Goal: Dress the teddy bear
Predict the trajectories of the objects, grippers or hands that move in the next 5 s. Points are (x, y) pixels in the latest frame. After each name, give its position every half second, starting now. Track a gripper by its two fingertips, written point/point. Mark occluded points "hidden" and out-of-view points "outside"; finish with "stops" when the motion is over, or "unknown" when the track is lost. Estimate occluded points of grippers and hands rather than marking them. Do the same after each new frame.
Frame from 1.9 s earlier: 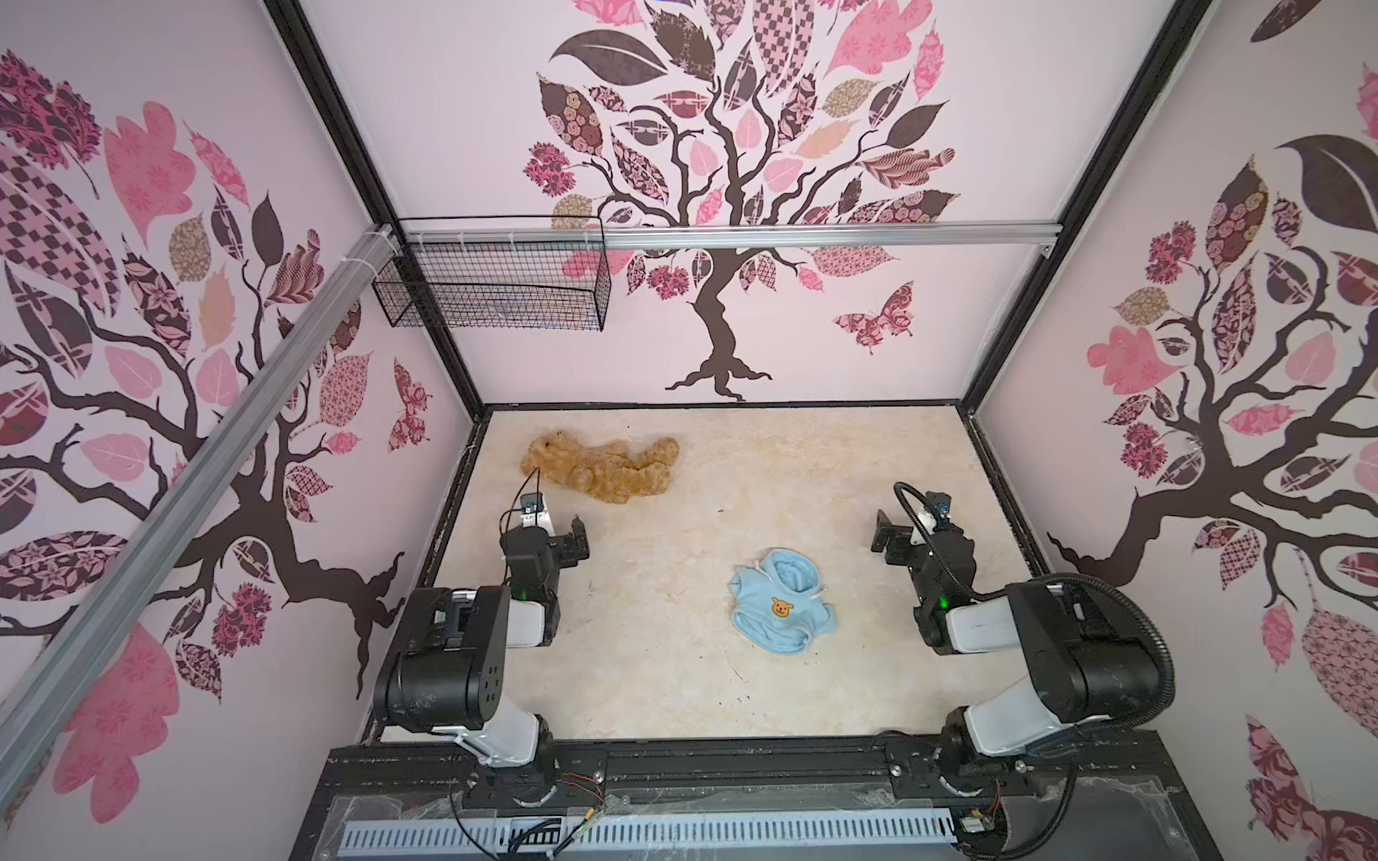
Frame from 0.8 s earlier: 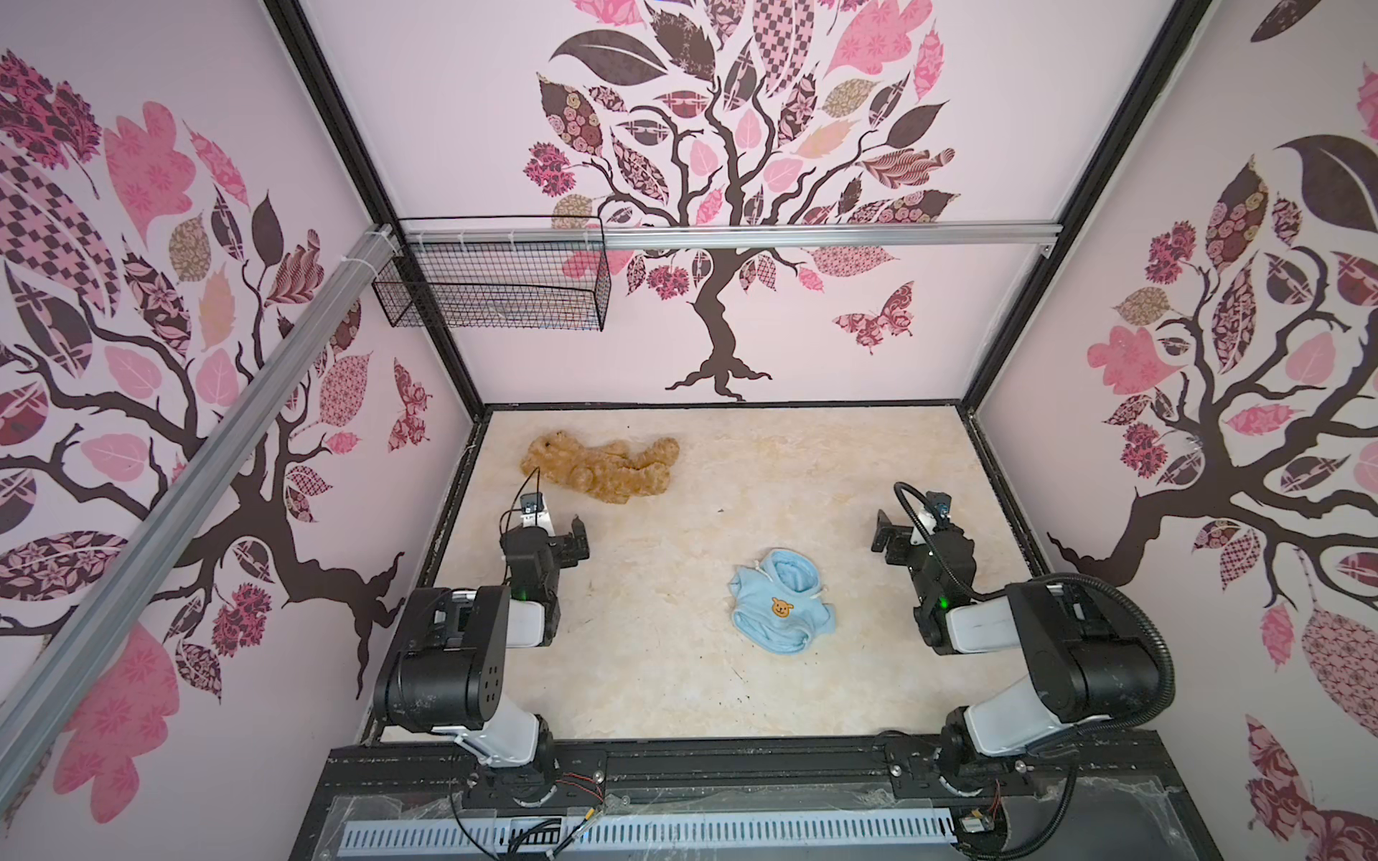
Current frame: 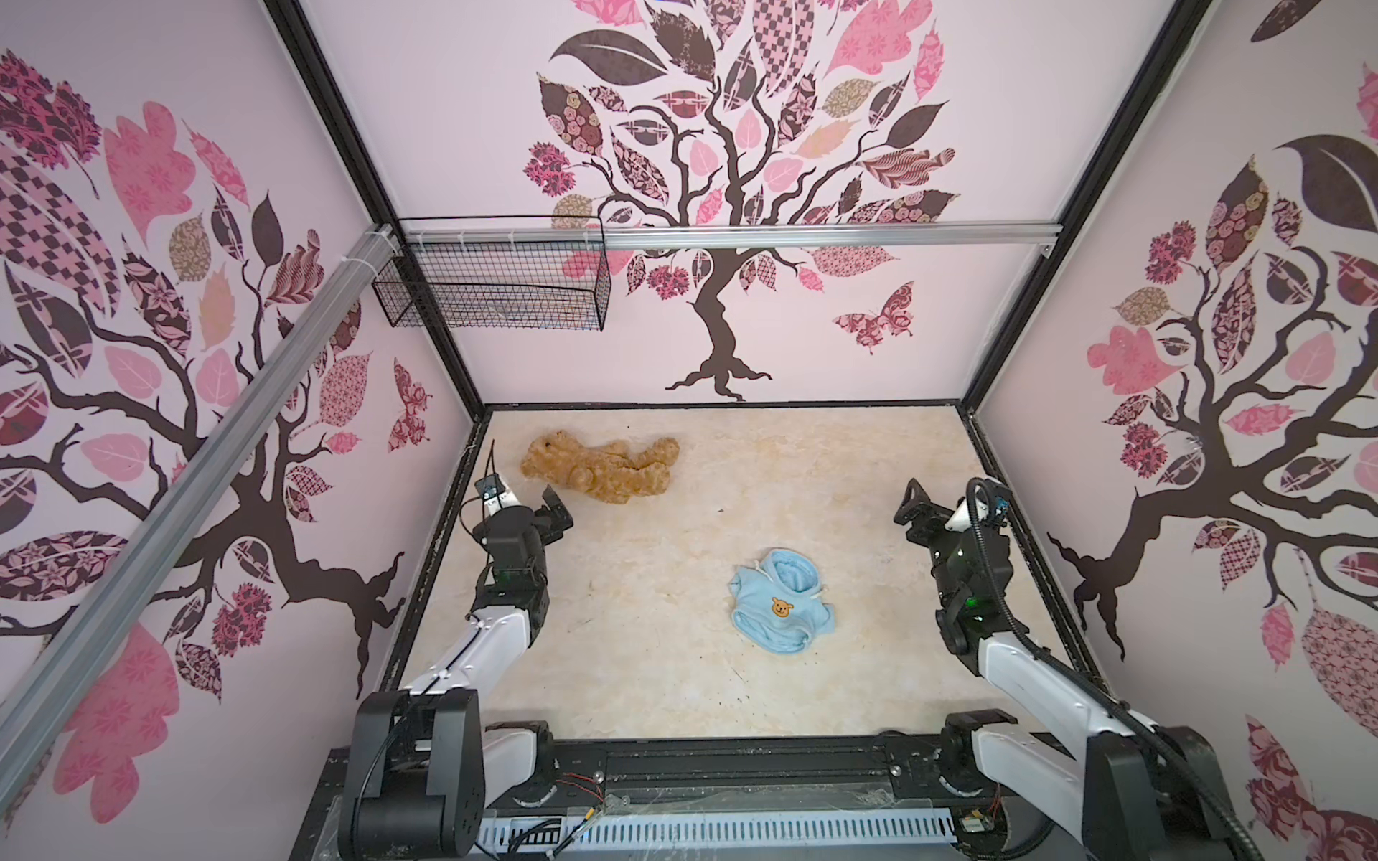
brown teddy bear: (601, 467) (601, 467) (604, 468) (637, 469) (712, 469) (739, 485) (743, 499) (766, 494) (791, 489) (808, 489) (817, 489)
robot's left gripper: (500, 511)/(549, 488) (532, 489)/(568, 456) (553, 476)/(585, 444) (596, 468)/(604, 458) (704, 442)/(715, 444) (722, 466)/(733, 477) (731, 478)/(741, 491) (721, 465)/(744, 486) (684, 465)/(721, 474) (681, 537)/(715, 532) (708, 580)/(738, 579)
robot's right gripper: (910, 481)/(957, 498) (782, 522)/(818, 517) (767, 538)/(801, 531) (762, 541)/(798, 535) (792, 480)/(828, 470) (787, 484)/(815, 465) (749, 525)/(762, 501) (747, 508)/(750, 502) (818, 494)/(822, 496) (813, 497)/(837, 506) (843, 472)/(885, 482)

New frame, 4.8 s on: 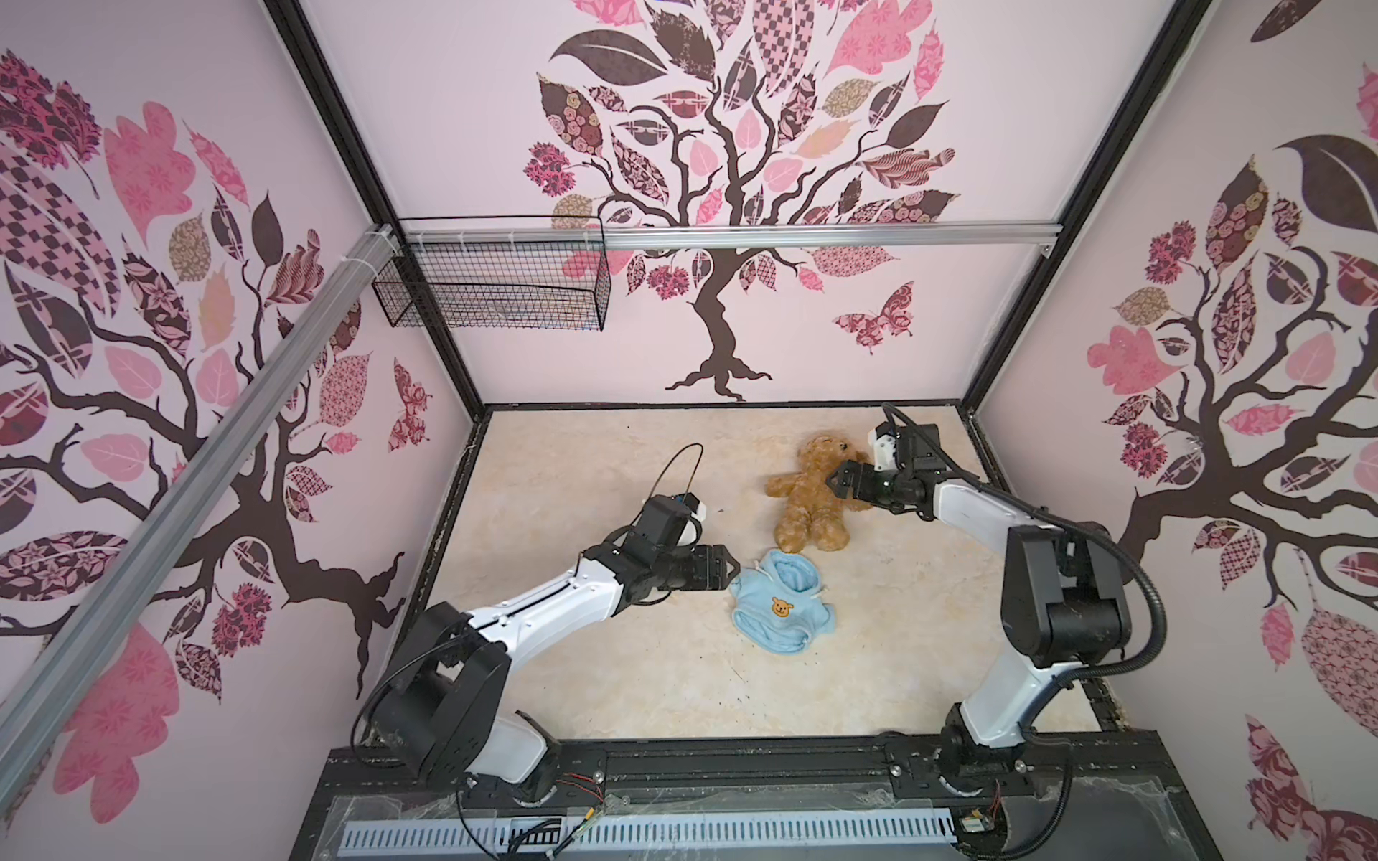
light blue doll hoodie: (782, 601) (752, 596) (723, 590) (693, 585) stops
robot's left gripper: (703, 570)/(737, 568) (727, 572)/(750, 571) (730, 567)/(732, 567) (655, 612)/(674, 606) (664, 602)/(699, 615) (659, 600)/(691, 624) (667, 597)/(690, 616) (685, 598)/(687, 598) (688, 587)/(689, 587) (692, 595)/(694, 595) (686, 598)/(706, 603)
robot's right gripper: (828, 480)/(867, 490) (836, 500)/(876, 510) (821, 503)/(859, 509) (786, 522)/(821, 520) (786, 528)/(821, 526) (789, 528)/(824, 523) (789, 527)/(824, 523) (789, 531)/(823, 526) (735, 593)/(763, 569) (735, 597)/(750, 589) (731, 582)/(732, 581)

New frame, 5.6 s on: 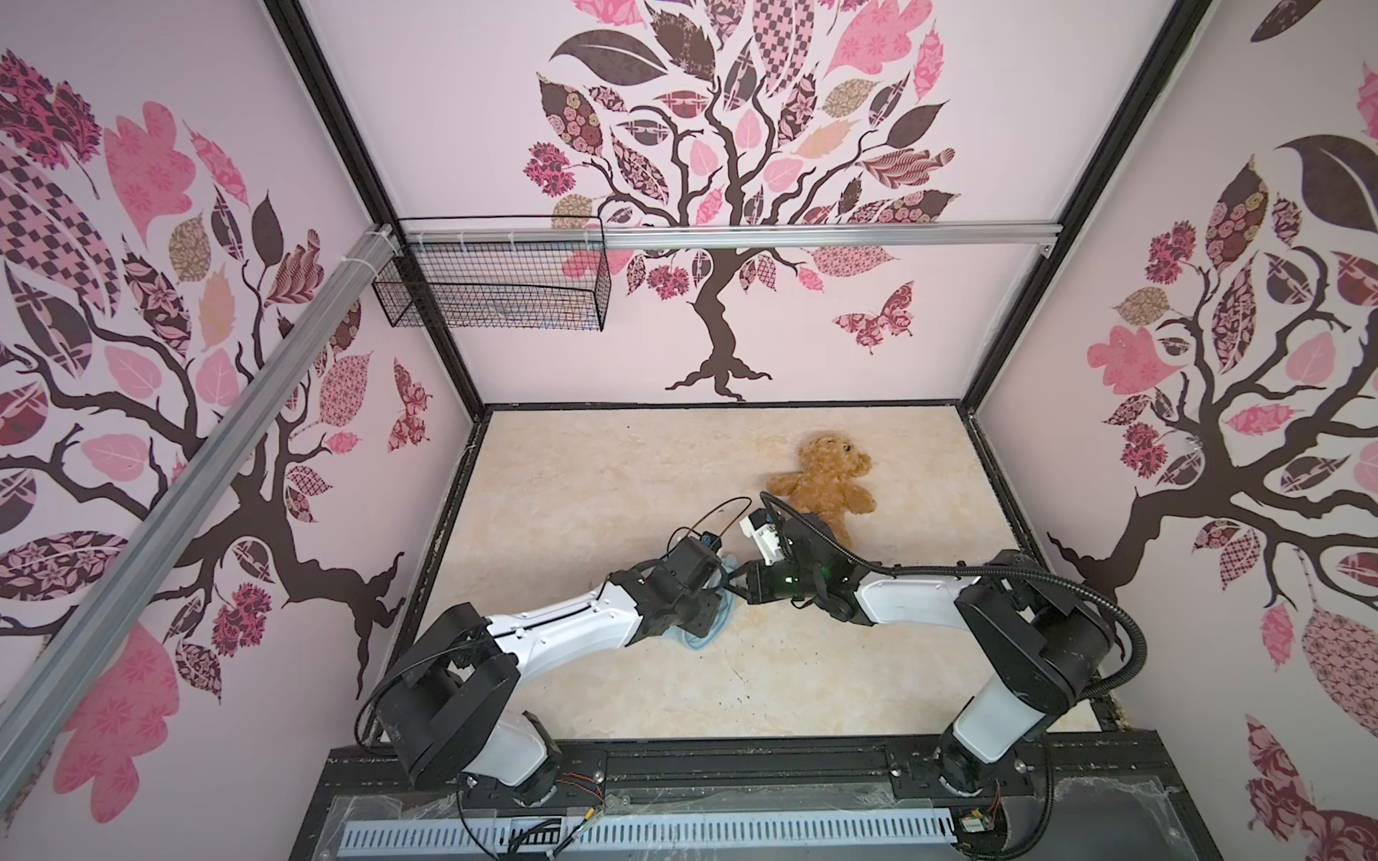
brown teddy bear: (820, 491) (820, 491) (820, 493) (820, 494) (827, 498) (829, 538) (823, 572) (819, 582) (819, 574) (815, 567) (808, 606)
robot's left gripper: (691, 598)/(715, 610) (697, 589)/(698, 589) (682, 564)/(683, 564) (687, 566)/(689, 566) (691, 568)/(692, 568) (689, 568)/(690, 568) (685, 565)/(686, 565) (684, 566)/(686, 567) (685, 567)/(686, 567) (686, 569)/(687, 569) (677, 556)/(679, 556)
robot's right gripper: (722, 583)/(723, 582) (727, 583)/(737, 582) (777, 477)/(818, 479) (807, 444)/(854, 452) (809, 450)/(854, 461) (808, 471)/(844, 478) (777, 534)/(823, 530) (782, 525)/(828, 523) (789, 538)/(832, 541) (777, 528)/(816, 534) (783, 545)/(798, 545)

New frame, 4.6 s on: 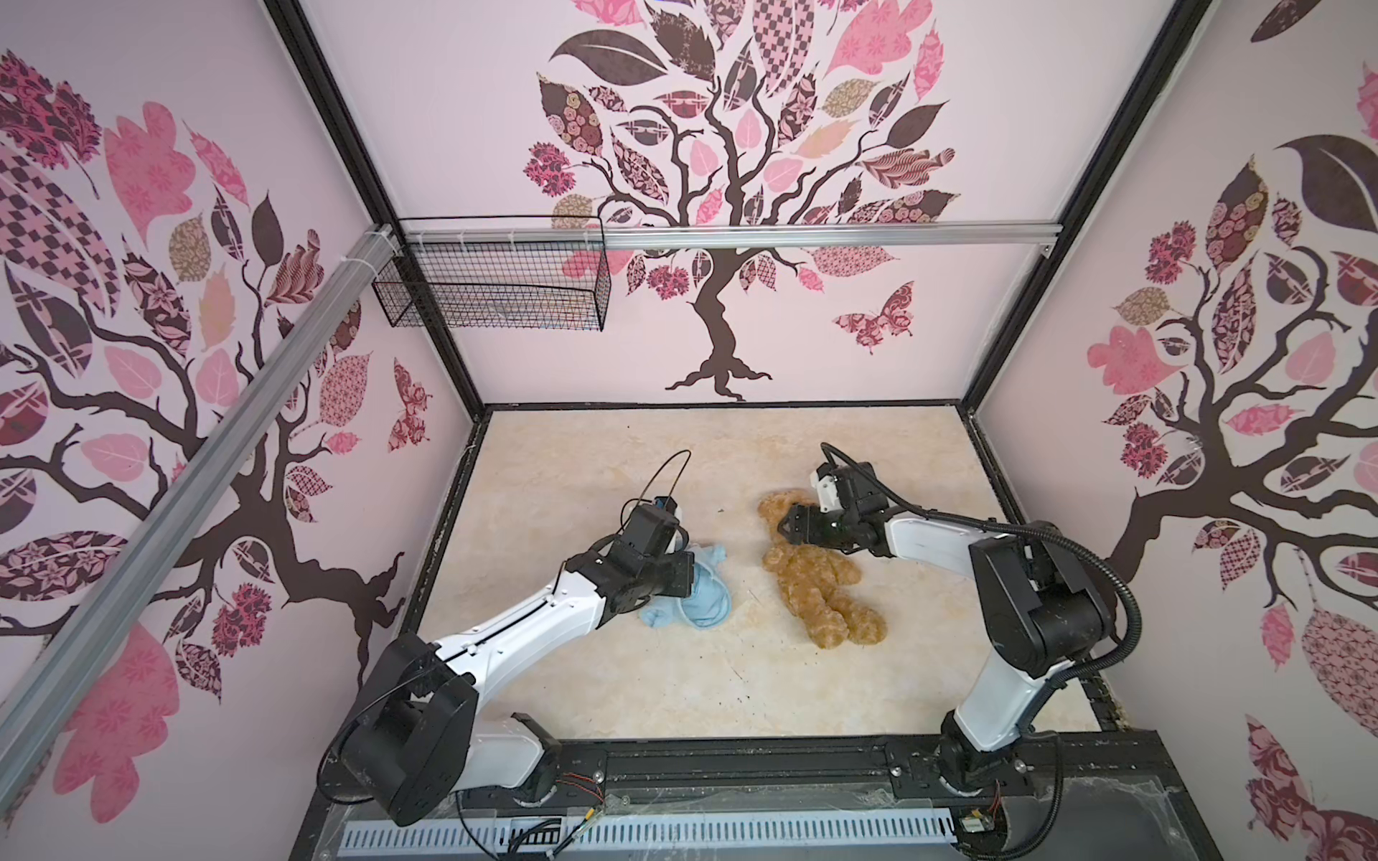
brown teddy bear: (814, 566) (807, 616) (795, 661) (779, 647) (776, 643) (777, 645) (800, 644) (799, 654) (785, 657) (776, 648) (775, 649)
robot's right gripper: (780, 527)/(813, 531) (772, 556)/(786, 554) (740, 637)/(746, 631) (722, 612)/(728, 610) (728, 592)/(735, 590) (725, 604)/(732, 600) (758, 601)/(765, 598) (750, 607)/(757, 602) (733, 628)/(735, 624) (725, 621)/(729, 618) (725, 608)/(730, 604)

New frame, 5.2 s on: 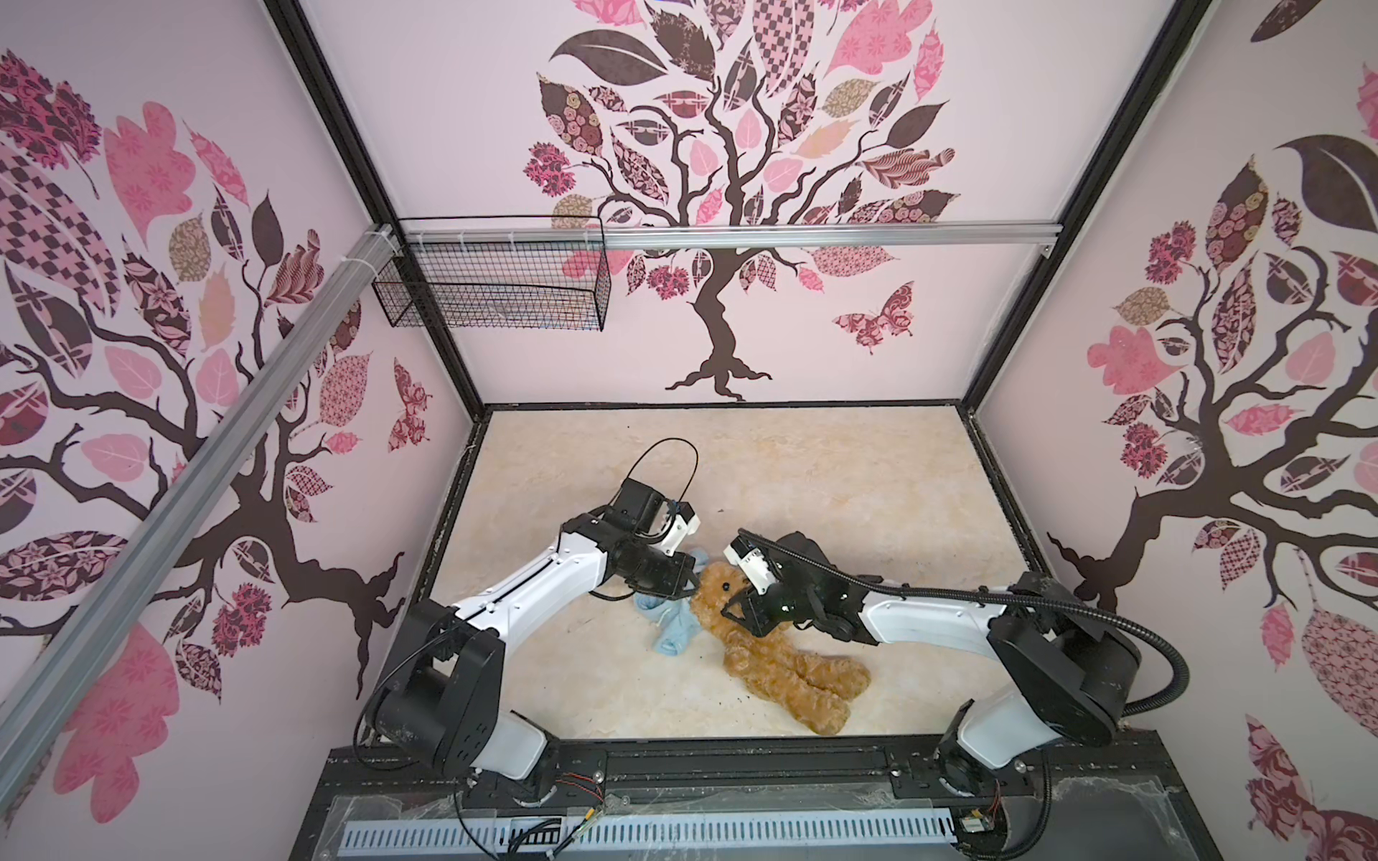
light blue doll hoodie: (676, 601) (683, 572) (689, 551) (680, 584) (683, 588) (680, 592) (687, 588) (690, 576) (693, 584) (690, 590) (691, 597)
robot's left gripper: (698, 590)/(699, 590) (718, 562)/(720, 562) (716, 570)/(717, 570) (690, 569)/(692, 569) (698, 569)/(699, 569) (710, 566)/(711, 566) (724, 585)/(729, 584) (722, 594)/(736, 591) (706, 591)/(729, 590) (667, 561)/(683, 559) (668, 577)/(678, 577)

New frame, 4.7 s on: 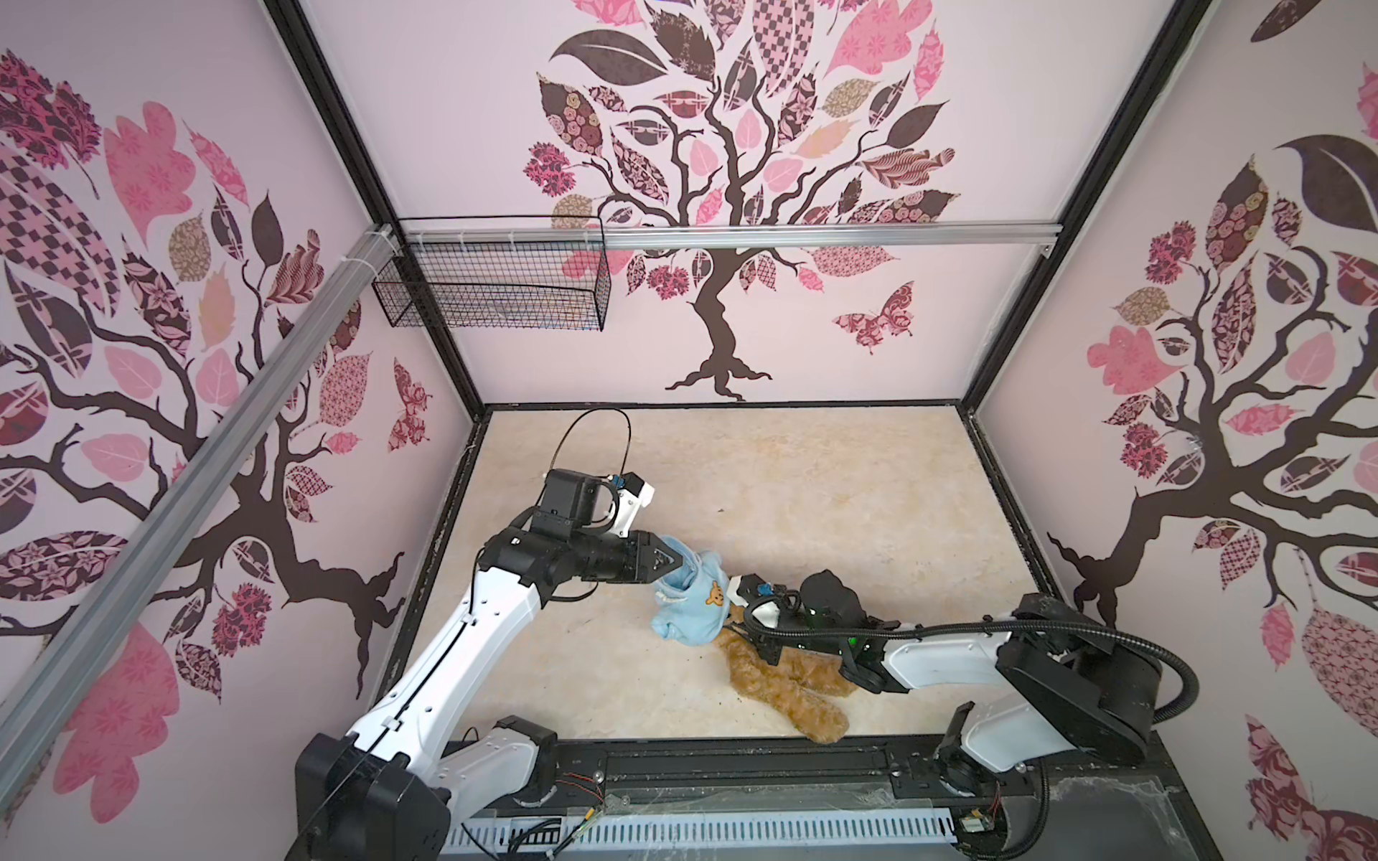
brown teddy bear: (779, 663) (782, 660) (784, 658) (783, 654) (780, 650) (772, 640) (761, 608) (758, 588) (765, 590) (771, 593) (771, 610)
light blue doll hoodie: (689, 592) (693, 600) (694, 606) (693, 605) (692, 602) (690, 594) (685, 569) (680, 553) (685, 558) (692, 562) (701, 567)
robot's left gripper: (668, 562)/(681, 562) (672, 579)/(686, 581) (674, 597)/(692, 600) (690, 595)/(711, 597) (700, 599)/(717, 599) (710, 592)/(715, 592) (701, 562)/(703, 562) (695, 554)/(697, 556) (707, 563)/(708, 566) (705, 568)/(706, 570) (702, 574)/(703, 576)
robot's right gripper: (719, 619)/(722, 610) (723, 621)/(726, 611) (723, 622)/(725, 612) (718, 622)/(720, 612) (714, 622)/(716, 612) (710, 613)/(713, 604) (724, 607)/(746, 572) (747, 563)/(753, 551) (719, 560)/(722, 556) (711, 551)/(712, 551) (745, 555)/(745, 556)

